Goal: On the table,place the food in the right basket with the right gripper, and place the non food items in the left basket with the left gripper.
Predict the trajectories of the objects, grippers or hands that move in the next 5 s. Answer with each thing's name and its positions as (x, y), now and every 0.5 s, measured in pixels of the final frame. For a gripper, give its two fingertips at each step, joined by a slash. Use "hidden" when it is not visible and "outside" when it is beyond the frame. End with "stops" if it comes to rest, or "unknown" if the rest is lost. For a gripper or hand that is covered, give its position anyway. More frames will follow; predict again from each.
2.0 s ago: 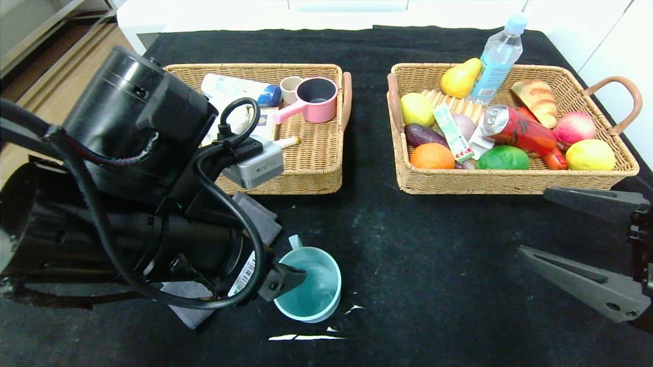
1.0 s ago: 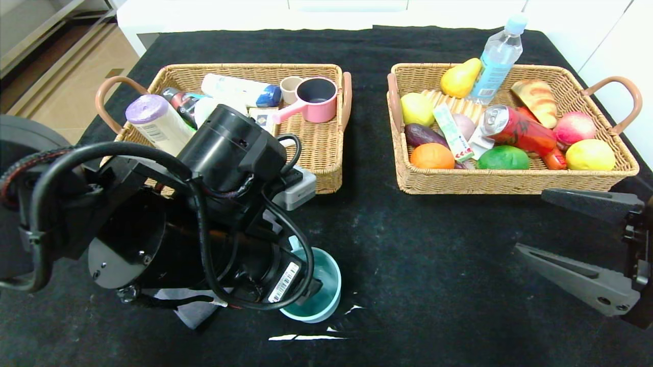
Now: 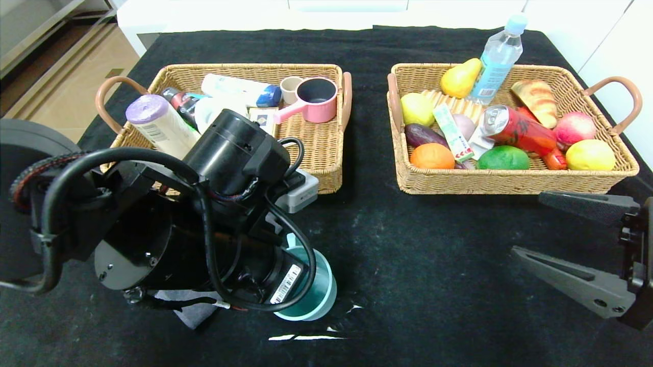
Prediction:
teal mug: (303, 282) (303, 283) (300, 278) (283, 220) (266, 163) (254, 128) (248, 117) (248, 122) (249, 132) (250, 142) (250, 142)
left gripper: (292, 281)/(284, 284) (290, 282)/(283, 285) (286, 274)/(278, 277) (270, 217)/(262, 222) (255, 160)/(245, 167) (246, 123)/(235, 130) (243, 108)/(233, 115) (246, 107)/(234, 114) (253, 113)/(230, 123) (249, 130)/(223, 135) (238, 155)/(214, 159)
right gripper: (538, 197)/(511, 249) (535, 198)/(509, 250) (539, 199)/(512, 253) (538, 200)/(511, 254) (537, 200)/(511, 254) (536, 201)/(509, 255) (535, 201)/(508, 255) (535, 201)/(507, 255) (534, 201)/(507, 255) (532, 202)/(504, 255) (529, 203)/(501, 257)

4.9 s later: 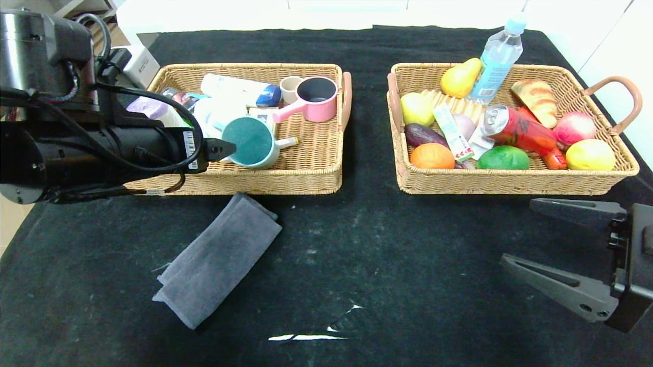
grey cloth: (218, 259) (218, 259) (218, 259) (218, 259) (218, 259) (218, 259) (217, 259) (216, 258) (215, 256) (209, 241) (206, 199)
left gripper: (237, 148)/(213, 152) (244, 201)/(220, 203) (248, 239)/(222, 236) (249, 256)/(217, 248) (246, 263)/(208, 250) (244, 270)/(200, 251) (225, 266)/(204, 255) (216, 264)/(207, 259) (216, 262)/(207, 257) (211, 243)/(203, 239) (211, 186)/(203, 184)

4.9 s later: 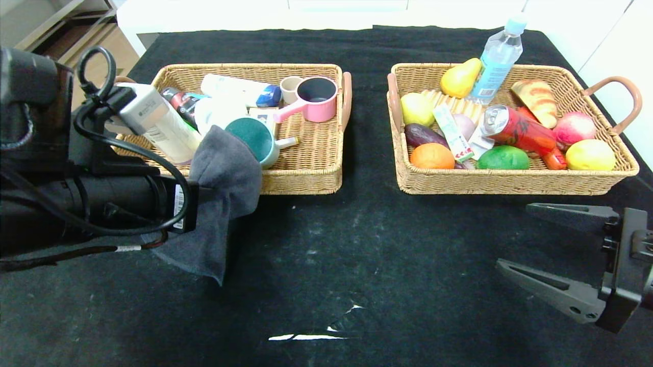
grey cloth: (207, 205) (197, 157) (187, 112) (184, 86) (187, 79) (204, 114) (212, 131) stops
left gripper: (212, 193)/(204, 191) (204, 142)/(197, 140) (193, 98)/(186, 96) (184, 71)/(177, 69) (186, 63)/(176, 60) (201, 73)/(182, 66) (209, 87)/(188, 79) (186, 118)/(167, 111) (109, 180)/(98, 169) (58, 221)/(52, 207) outside
right gripper: (525, 207)/(497, 262) (524, 207)/(496, 263) (524, 208)/(496, 263) (524, 209)/(495, 263) (523, 209)/(495, 263) (522, 210)/(494, 264) (520, 212)/(491, 266) (531, 214)/(502, 271) (573, 215)/(542, 278) (601, 215)/(568, 282) outside

